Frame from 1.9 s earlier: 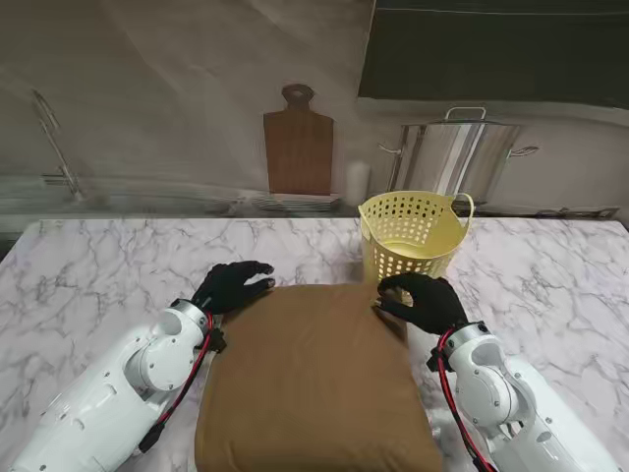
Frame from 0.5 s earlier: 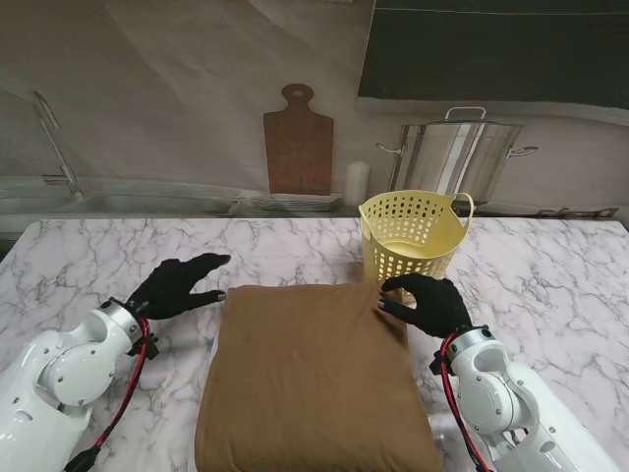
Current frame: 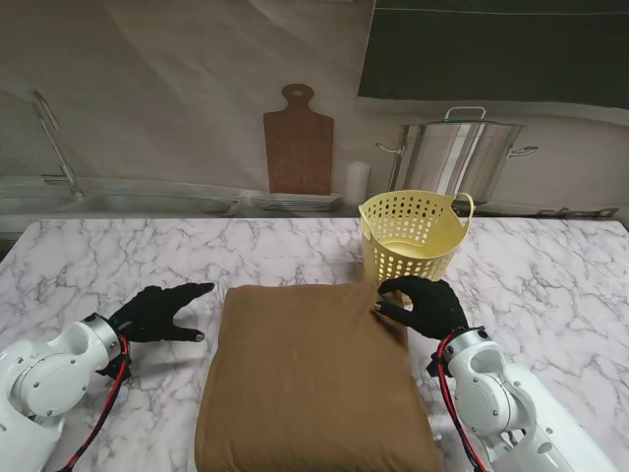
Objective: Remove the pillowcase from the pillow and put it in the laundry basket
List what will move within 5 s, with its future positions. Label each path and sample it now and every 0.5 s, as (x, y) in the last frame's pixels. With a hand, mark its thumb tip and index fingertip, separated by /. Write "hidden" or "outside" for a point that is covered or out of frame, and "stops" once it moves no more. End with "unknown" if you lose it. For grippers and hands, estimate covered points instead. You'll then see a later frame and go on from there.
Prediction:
brown pillowcase: (316, 383) (316, 383) (317, 383) (317, 383) (317, 383) (320, 383) (323, 383) (331, 385) (342, 389) (345, 391) (346, 396)
white pillow: (314, 385) (314, 385) (314, 385) (314, 385) (314, 385) (317, 384) (319, 384) (325, 386) (334, 390) (336, 392) (337, 396)
left black-gloved robot hand: (201, 337)/(212, 286) (219, 346)/(228, 302) (230, 329)/(235, 289) (231, 333)/(237, 294) (227, 339)/(233, 307) (231, 340)/(237, 309) (239, 339)/(245, 306) (250, 346)/(259, 310) (264, 358)/(277, 318) (272, 363)/(291, 323) (277, 368)/(300, 331)
right black-gloved robot hand: (375, 307)/(379, 291) (374, 307)/(378, 291) (374, 307)/(377, 292) (372, 307)/(376, 292) (372, 308)/(375, 293) (371, 308)/(374, 293) (369, 309)/(372, 294) (365, 310)/(367, 291) (359, 313)/(359, 287) (360, 333)/(358, 310) (386, 349)/(383, 336)

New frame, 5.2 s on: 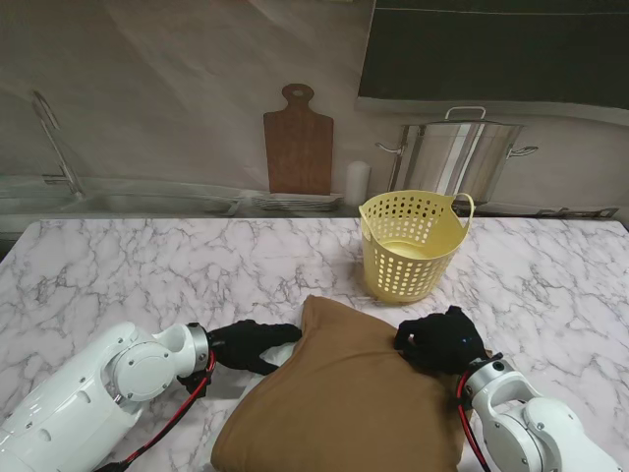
brown pillowcase: (347, 398) (346, 397) (349, 398) (351, 400) (350, 401) (349, 402) (346, 402) (344, 402) (339, 400) (324, 392) (322, 389)
white pillow: (338, 398) (337, 397) (336, 396) (335, 397) (334, 398) (333, 399) (332, 399) (333, 400) (329, 399) (314, 390) (308, 386)
left black-gloved robot hand: (278, 371)/(302, 334) (275, 362)/(299, 320) (290, 364)/(314, 324) (294, 376)/(322, 337) (289, 383)/(319, 342) (288, 383)/(323, 347) (282, 381)/(318, 344) (273, 377)/(309, 338) (268, 375)/(302, 334) (262, 359)/(291, 317) (272, 352)/(301, 312)
right black-gloved robot hand: (401, 353)/(397, 345) (385, 348)/(380, 339) (378, 344)/(374, 335) (365, 352)/(360, 332) (348, 368)/(342, 329) (370, 366)/(371, 345) (372, 365)/(372, 339) (388, 373)/(388, 324) (375, 386)/(369, 334) (349, 355)/(342, 312) (348, 345)/(346, 310)

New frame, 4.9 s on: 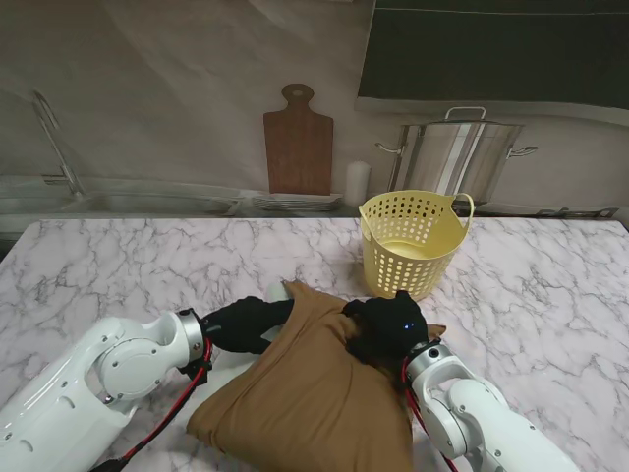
brown pillowcase: (322, 388) (321, 390) (320, 392) (326, 395) (335, 397) (325, 394) (318, 393) (325, 397) (337, 408) (342, 404) (333, 399)
left black-gloved robot hand: (272, 348)/(301, 308) (269, 368)/(305, 330) (265, 371)/(304, 335) (269, 375)/(312, 340) (267, 374)/(309, 342) (259, 370)/(300, 332) (254, 369)/(295, 326) (262, 374)/(302, 333) (282, 378)/(318, 347) (279, 371)/(312, 337) (280, 379)/(311, 344)
right black-gloved robot hand: (347, 347)/(343, 311) (354, 334)/(359, 307) (338, 361)/(339, 309) (375, 366)/(381, 341) (399, 375)/(406, 354) (392, 359)/(396, 341) (375, 352)/(377, 327) (330, 377)/(332, 315) (372, 376)/(367, 363) (383, 367)/(377, 355) (361, 354)/(353, 340)

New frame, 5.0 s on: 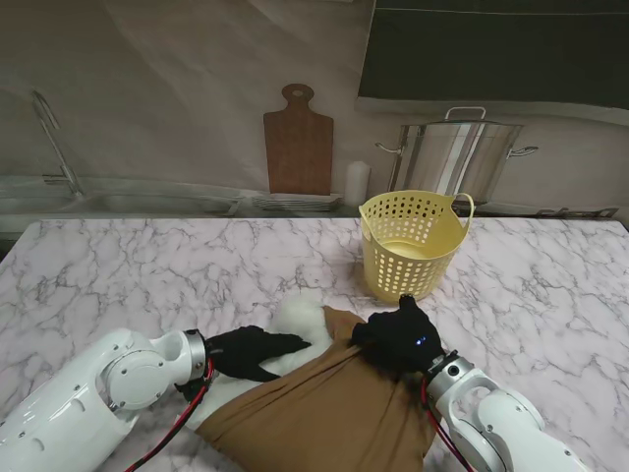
brown pillowcase: (333, 399) (331, 398) (344, 400) (351, 402) (347, 400) (346, 398) (344, 395) (335, 392) (342, 392) (353, 390) (360, 389)
white pillow: (312, 388) (309, 389) (317, 388) (321, 387) (320, 387) (321, 385) (319, 385) (312, 386) (315, 386) (325, 385) (330, 384)
left black-gloved robot hand: (280, 379)/(311, 344) (280, 375)/(311, 341) (298, 367)/(323, 336) (291, 367)/(312, 334) (288, 371)/(307, 352) (282, 373)/(304, 361) (277, 372)/(301, 361) (278, 370)/(297, 355) (286, 359)/(304, 347) (289, 363)/(309, 356) (278, 357)/(298, 348)
right black-gloved robot hand: (361, 354)/(353, 340) (337, 366)/(333, 329) (333, 407)/(332, 383) (344, 408)/(348, 387) (340, 398)/(339, 376) (354, 387)/(346, 370) (365, 376)/(354, 363) (350, 373)/(341, 350) (329, 404)/(311, 352) (356, 416)/(353, 388) (364, 416)/(367, 394)

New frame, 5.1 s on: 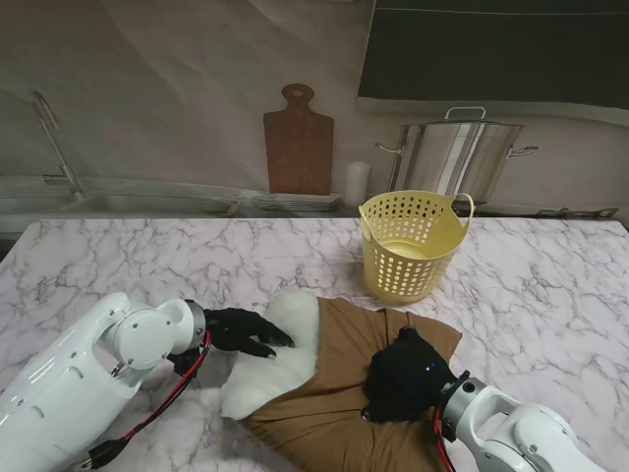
brown pillowcase: (361, 388) (360, 384) (357, 381) (355, 381) (350, 380) (359, 383) stops
white pillow: (330, 383) (330, 380) (328, 377) (328, 376) (326, 376) stops
left black-gloved robot hand: (274, 355)/(294, 345) (265, 339)/(285, 318) (281, 378)/(304, 358) (282, 370)/(308, 351) (280, 371)/(303, 351) (286, 373)/(307, 353) (277, 364)/(298, 340) (261, 348)/(285, 319) (269, 371)/(298, 328) (279, 384)/(309, 353) (274, 388)/(304, 360)
right black-gloved robot hand: (364, 414)/(367, 392) (356, 399)/(358, 374) (354, 393)/(354, 367) (357, 383)/(347, 368) (327, 405)/(310, 372) (338, 404)/(335, 380) (343, 405)/(335, 381) (341, 391)/(327, 374) (339, 386)/(326, 371) (348, 388)/(332, 375) (369, 390)/(352, 377)

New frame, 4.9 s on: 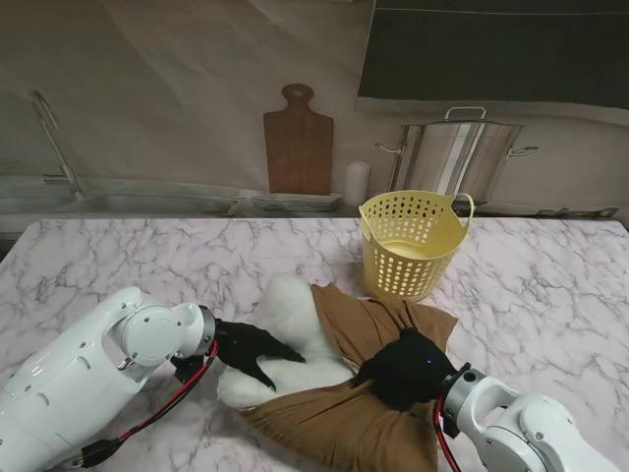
brown pillowcase: (362, 383) (358, 382) (357, 379) (357, 379) (365, 384) (380, 386) (373, 384) (363, 383) (365, 384) (375, 386) (371, 383)
white pillow: (325, 371) (324, 371) (322, 371) (323, 371) (330, 371) (344, 370) (334, 371) (322, 370) (328, 372) (340, 372) (335, 372)
left black-gloved robot hand: (274, 388)/(305, 361) (271, 388)/(303, 354) (270, 390)/(305, 353) (269, 390)/(305, 352) (275, 392)/(310, 356) (277, 388)/(310, 355) (269, 365)/(296, 331) (295, 332)/(318, 305) (297, 368)/(324, 345) (295, 373)/(325, 348) (281, 373)/(311, 339)
right black-gloved robot hand: (371, 389)/(355, 382) (361, 395)/(338, 357) (349, 386)/(331, 330) (349, 379)/(325, 326) (360, 380)/(358, 348) (373, 382)/(375, 355) (356, 382)/(349, 355) (340, 384)/(333, 357) (359, 383)/(353, 355) (379, 383)/(370, 353) (364, 379)/(354, 350)

